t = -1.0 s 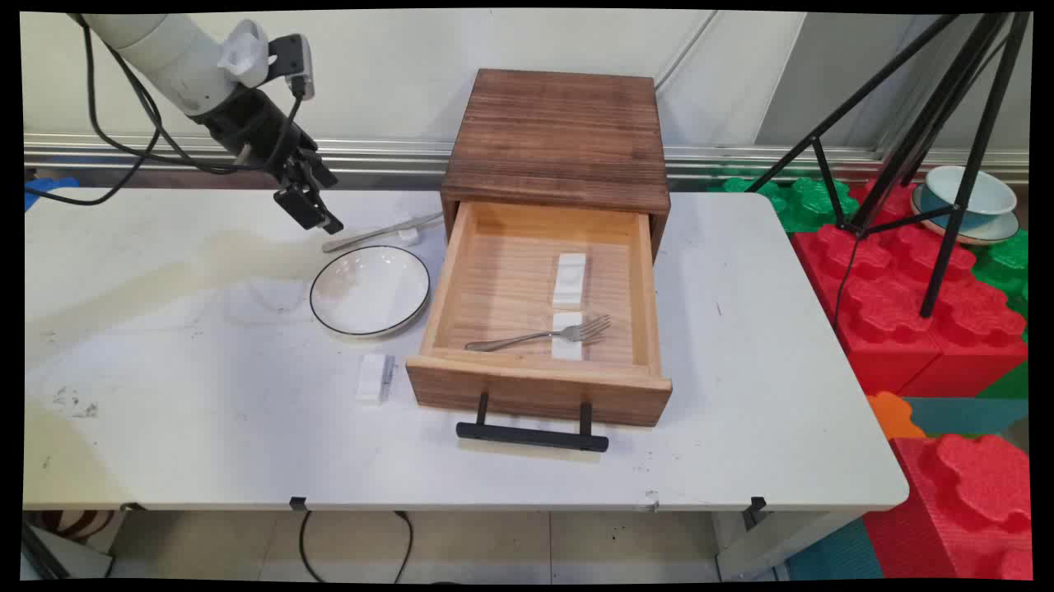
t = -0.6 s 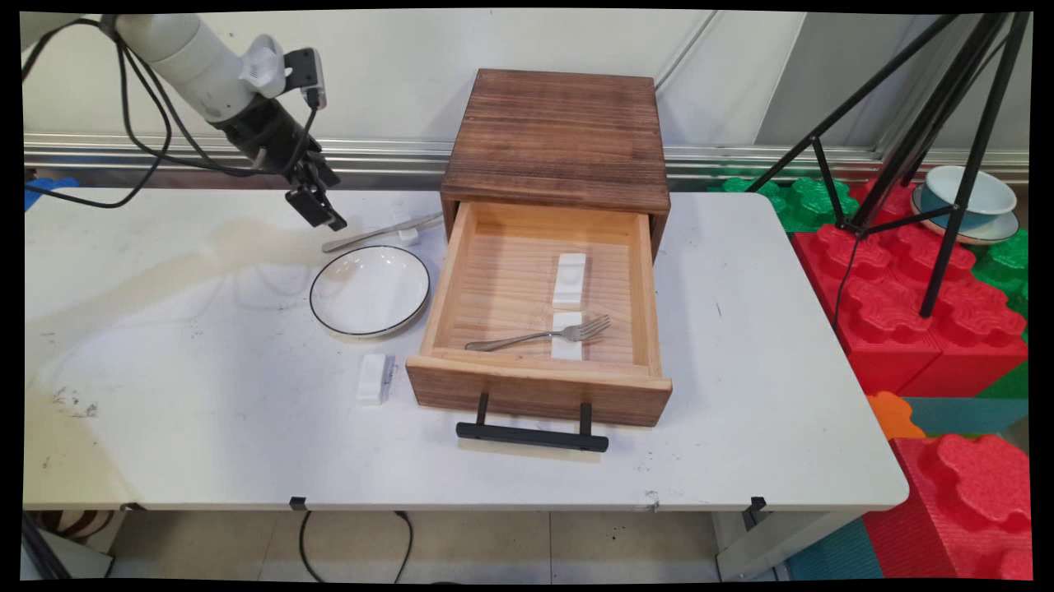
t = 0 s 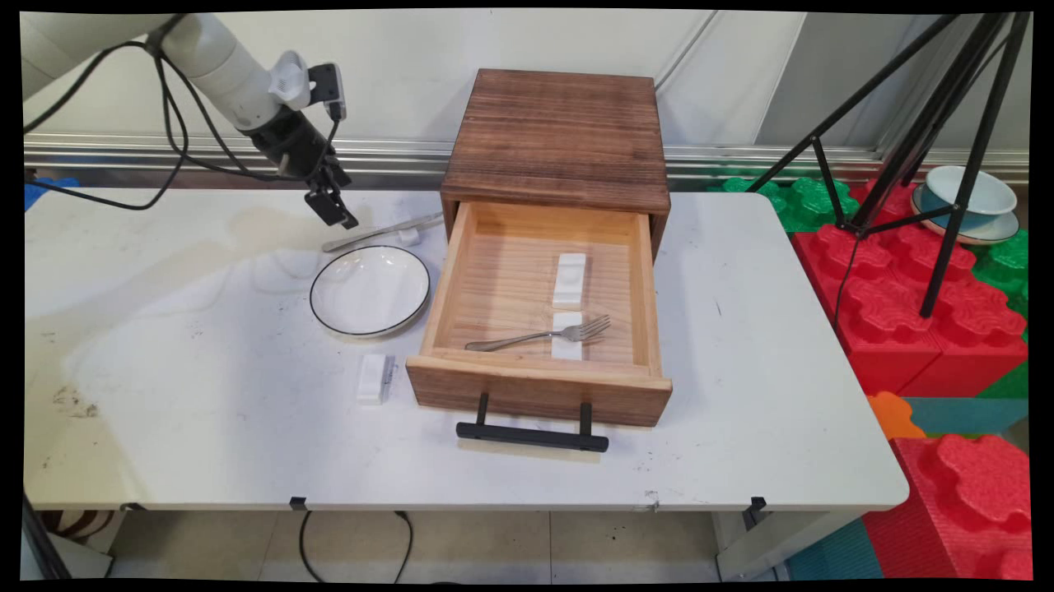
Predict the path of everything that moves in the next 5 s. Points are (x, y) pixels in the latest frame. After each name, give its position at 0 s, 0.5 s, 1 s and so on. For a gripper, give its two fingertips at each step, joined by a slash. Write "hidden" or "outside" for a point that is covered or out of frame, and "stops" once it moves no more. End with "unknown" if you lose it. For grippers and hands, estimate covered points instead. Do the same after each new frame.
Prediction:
silver table knife: (385, 232) (385, 232) (385, 232) (385, 232) (385, 232) (382, 230) (377, 226) (361, 215) (347, 204) (345, 190) (364, 181)
black robot gripper: (352, 224)/(348, 183) (365, 227)/(360, 188) (379, 235)/(374, 199) (382, 243)/(379, 207) (385, 238)/(384, 225) (382, 237)/(380, 225) (375, 232)/(374, 222) (361, 222)/(359, 212) (346, 212)/(345, 200) (343, 200)/(343, 187) (364, 191)/(364, 177)

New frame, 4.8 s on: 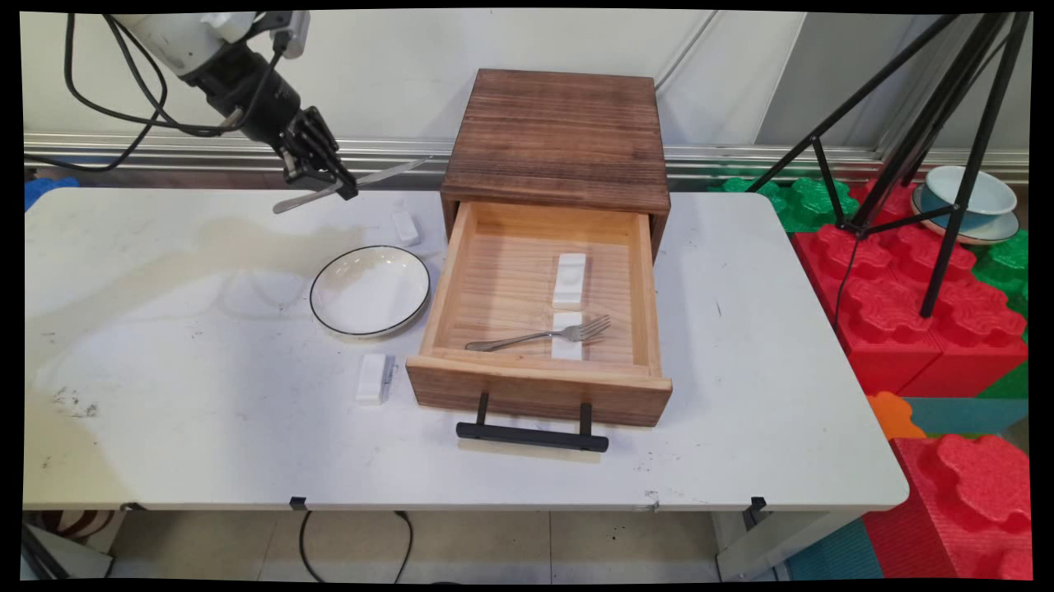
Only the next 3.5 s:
silver table knife: (351, 184) (386, 176) (438, 173) (493, 191) (535, 219) (550, 241) (553, 258) (548, 271)
black robot gripper: (349, 196)/(349, 181) (387, 186)/(387, 171) (435, 186)/(436, 171) (489, 204)/(490, 189) (530, 230)/(530, 215) (547, 253)/(545, 240) (551, 267)/(549, 255) (545, 281)/(543, 270)

